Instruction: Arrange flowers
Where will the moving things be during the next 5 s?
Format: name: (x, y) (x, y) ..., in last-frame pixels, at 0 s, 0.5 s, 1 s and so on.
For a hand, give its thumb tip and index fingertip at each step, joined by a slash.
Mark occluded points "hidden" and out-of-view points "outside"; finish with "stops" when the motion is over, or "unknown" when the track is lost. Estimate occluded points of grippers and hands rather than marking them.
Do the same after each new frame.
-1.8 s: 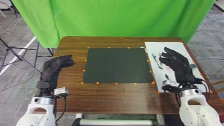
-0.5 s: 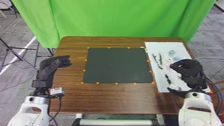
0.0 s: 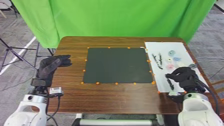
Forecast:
small dark green sprig: (170, 82) (169, 81) (168, 80) (164, 81) (163, 81) (162, 78) (156, 76) (145, 68) (127, 67) (112, 69) (105, 70)
left hand: (59, 59)/(70, 56) (59, 60)/(71, 56) (59, 61)/(71, 56) (59, 61)/(70, 56) (59, 61)/(70, 56) (58, 61)/(69, 56) (49, 58)/(61, 55) (37, 55)/(50, 53) (34, 57)/(45, 55) (36, 61)/(47, 59) (39, 64)/(49, 62)
right hand: (166, 76)/(170, 75) (167, 83)/(172, 81) (166, 85)/(170, 83) (166, 84)/(169, 82) (166, 83)/(169, 81) (166, 82)/(169, 79) (156, 77)/(159, 75) (144, 68)/(146, 67) (126, 66)/(128, 64) (110, 68)/(112, 65) (103, 70)/(104, 67)

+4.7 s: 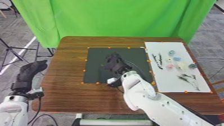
small dark green sprig: (106, 69) (103, 71) (100, 74) (99, 75) (98, 75) stops
left hand: (37, 63)/(47, 61) (40, 64)/(51, 62) (43, 66)/(54, 64) (46, 66)/(56, 65) (47, 67)/(57, 65) (48, 67)/(58, 65) (49, 67)/(59, 65) (49, 67)/(59, 65) (49, 67)/(59, 65) (48, 67)/(59, 65) (51, 67)/(61, 66)
right hand: (105, 68)/(107, 64) (101, 71)/(103, 68) (98, 75)/(99, 71) (96, 76)/(98, 73) (97, 76)/(98, 72) (97, 76)/(98, 72) (97, 76)/(98, 71) (95, 72)/(98, 68) (118, 61)/(121, 54) (166, 50)/(172, 45) (182, 70)/(189, 65)

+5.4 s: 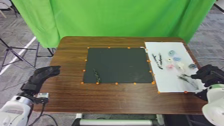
branched light green sprig: (189, 81) (188, 81) (187, 79) (185, 73) (168, 61) (143, 63) (121, 65) (115, 67) (110, 70) (113, 70) (116, 71)
left hand: (51, 68)/(61, 66) (52, 68)/(62, 67) (53, 69)/(62, 67) (53, 69)/(63, 67) (53, 69)/(63, 67) (54, 70)/(64, 69) (55, 72)/(65, 71) (56, 72)/(66, 71) stops
right hand: (191, 76)/(196, 73) (188, 81)/(193, 79) (189, 82)/(192, 80) (189, 72)/(192, 70) (173, 61)/(177, 63) (147, 64)/(150, 67) (125, 67)/(127, 70) (120, 70)/(121, 73) (114, 73)/(116, 76) (114, 74)/(116, 77) (116, 75)/(117, 79)

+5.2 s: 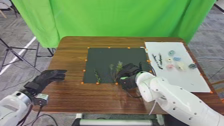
branched light green sprig: (116, 71) (108, 72) (107, 72) (107, 72) (107, 72) (107, 72) (110, 73) (114, 73) stops
right hand: (117, 76)/(118, 79) (117, 75)/(116, 74) (115, 73)/(114, 69) (111, 68)/(110, 64) (100, 71)/(102, 69) (99, 75)/(102, 72) (103, 76)/(107, 73) (108, 75)/(111, 72) (108, 73)/(112, 69) (111, 67)/(116, 62) (131, 50)/(134, 43)

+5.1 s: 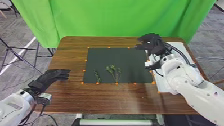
forked dark green sprig: (158, 61) (158, 61) (158, 61) (158, 61) (158, 61) (158, 62) (157, 62) (157, 63) (157, 63) (156, 64) (154, 67)
left hand: (61, 71)/(71, 70) (53, 67)/(63, 65) (42, 59)/(53, 55) (45, 61)/(55, 56) (49, 61)/(59, 57) (50, 61)/(60, 57) (50, 61)/(60, 57) (51, 61)/(61, 57) (52, 61)/(62, 57) (52, 62)/(62, 58) (53, 62)/(63, 59)
right hand: (135, 47)/(138, 39) (159, 57)/(163, 51) (154, 61)/(157, 55) (154, 63)/(158, 58) (155, 67)/(157, 62) (157, 67)/(158, 64) (156, 68)/(157, 64) (154, 62)/(156, 60) (151, 61)/(154, 59) (151, 68)/(153, 62) (154, 69)/(153, 64)

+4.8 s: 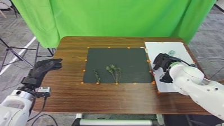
forked dark green sprig: (155, 65) (153, 70) (149, 67) (141, 66) (134, 68) (135, 72) stops
left hand: (53, 62)/(63, 59) (53, 62)/(63, 59) (53, 62)/(63, 59) (54, 61)/(64, 58) (55, 60)/(65, 57) stops
right hand: (154, 69)/(154, 63) (154, 70)/(153, 66) (152, 65)/(152, 62) (143, 63)/(140, 59) (135, 65)/(131, 60) (135, 69)/(130, 65) (135, 73)/(130, 68) (135, 73)/(129, 68) (134, 73)/(129, 68) (139, 61)/(135, 54) (143, 48)/(141, 40)

